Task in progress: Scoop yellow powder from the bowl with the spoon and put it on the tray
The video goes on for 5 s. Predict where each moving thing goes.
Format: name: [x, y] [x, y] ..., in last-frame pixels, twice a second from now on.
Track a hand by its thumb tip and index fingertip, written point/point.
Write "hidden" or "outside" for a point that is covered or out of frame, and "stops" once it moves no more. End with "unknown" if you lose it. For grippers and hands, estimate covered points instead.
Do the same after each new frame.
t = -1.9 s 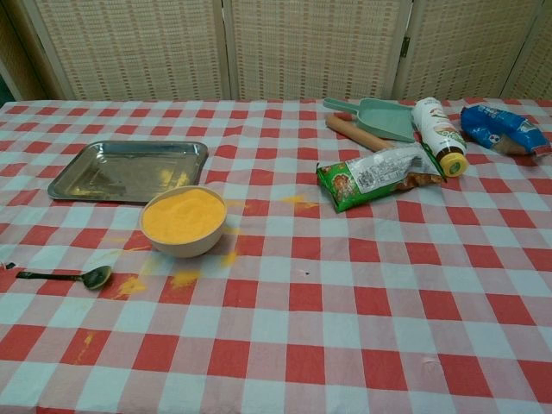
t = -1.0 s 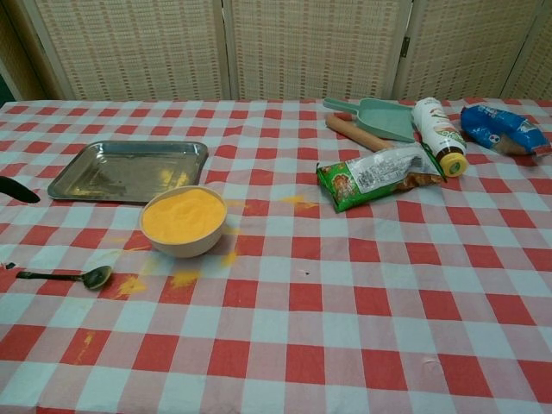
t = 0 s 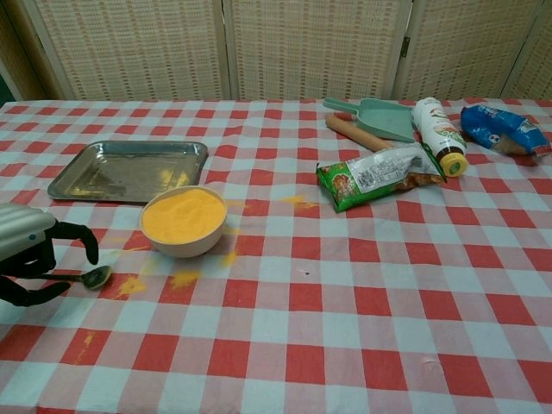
dark metal spoon: [71, 277] [71, 277] [68, 277] [64, 278] [58, 278] [58, 270] [50, 255] [33, 230] [66, 227] [116, 214] [140, 217]
five-fingered robot hand: [69, 285]/[94, 262] [75, 286]/[92, 270] [79, 285]/[86, 276] [79, 284]/[82, 278] [76, 278]/[79, 273] [76, 269]/[78, 264] [70, 253]/[71, 248] [48, 226]/[49, 220] [91, 219]/[94, 214] [141, 210]/[144, 207] [166, 216]/[168, 213]

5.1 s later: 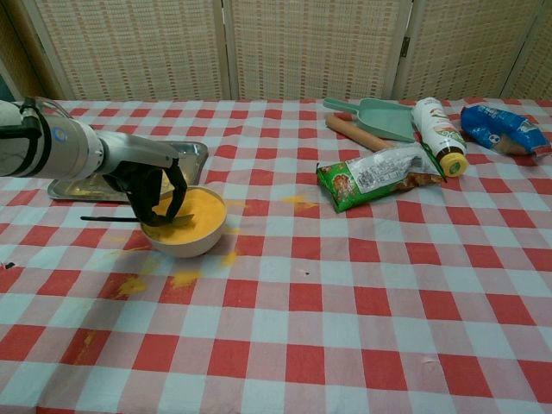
dark metal spoon: [141, 220] [141, 218] [146, 214] [147, 209] stops
five-fingered robot hand: [167, 220]/[170, 216] [166, 219]/[170, 216] [172, 213]/[174, 210] [167, 206]/[171, 204] [169, 208]/[172, 205] [174, 188]/[185, 200] [175, 179]/[189, 182] [142, 161]/[172, 132] [73, 187]/[105, 149] [68, 200]/[90, 176] [81, 205]/[96, 191]

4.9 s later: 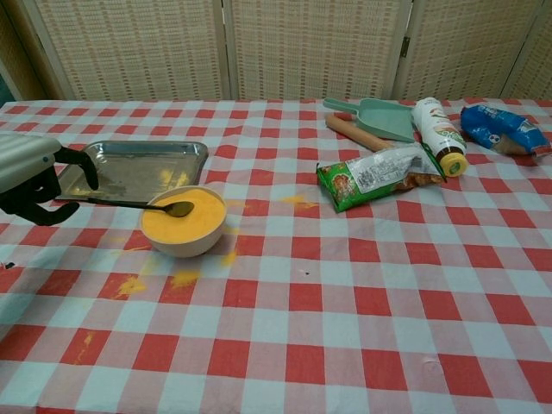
dark metal spoon: [147, 207] [147, 207] [147, 207] [147, 209] [147, 210] [147, 211] [147, 211] [144, 203] [146, 175] [156, 182] [164, 197]
five-fingered robot hand: [78, 204]/[95, 189] [90, 207]/[100, 198] [96, 206]/[102, 201] [101, 208]/[106, 204] [106, 211]/[111, 209] [110, 214]/[116, 210] [109, 213]/[113, 210] [106, 207]/[111, 204] [106, 170]/[110, 164] [113, 166]/[118, 160] [123, 180]/[129, 173]

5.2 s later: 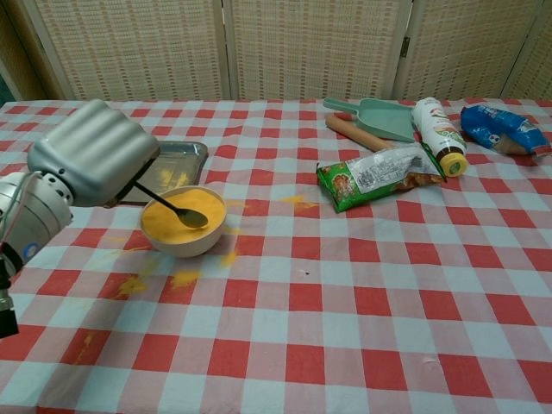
dark metal spoon: [166, 204] [163, 195] [168, 188] [158, 211] [157, 202] [163, 191] [170, 187] [175, 199] [174, 184] [171, 189] [164, 194]
five-fingered robot hand: [128, 185]/[133, 179] [129, 179]/[135, 172] [130, 176]/[135, 170] [120, 199]/[125, 192] [122, 187]/[128, 181] [128, 179]/[133, 174] [132, 181]/[137, 176] [136, 199]/[141, 194] [135, 177]/[140, 171] [135, 180]/[140, 175] [126, 185]/[131, 179]

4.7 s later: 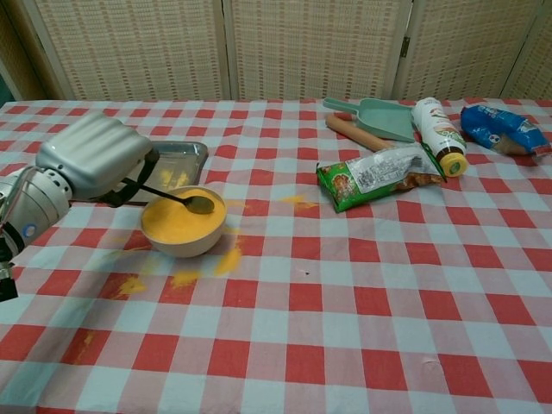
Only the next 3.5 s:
dark metal spoon: [172, 197] [159, 191] [149, 212] [141, 205] [150, 191] [146, 172] [139, 150] [149, 155]
five-fingered robot hand: [135, 189]/[140, 184] [121, 182]/[126, 176] [110, 203]/[115, 198] [104, 192]/[110, 187] [113, 182]/[119, 177] [107, 167]/[112, 162] [102, 147]/[106, 142] [114, 153]/[118, 149]

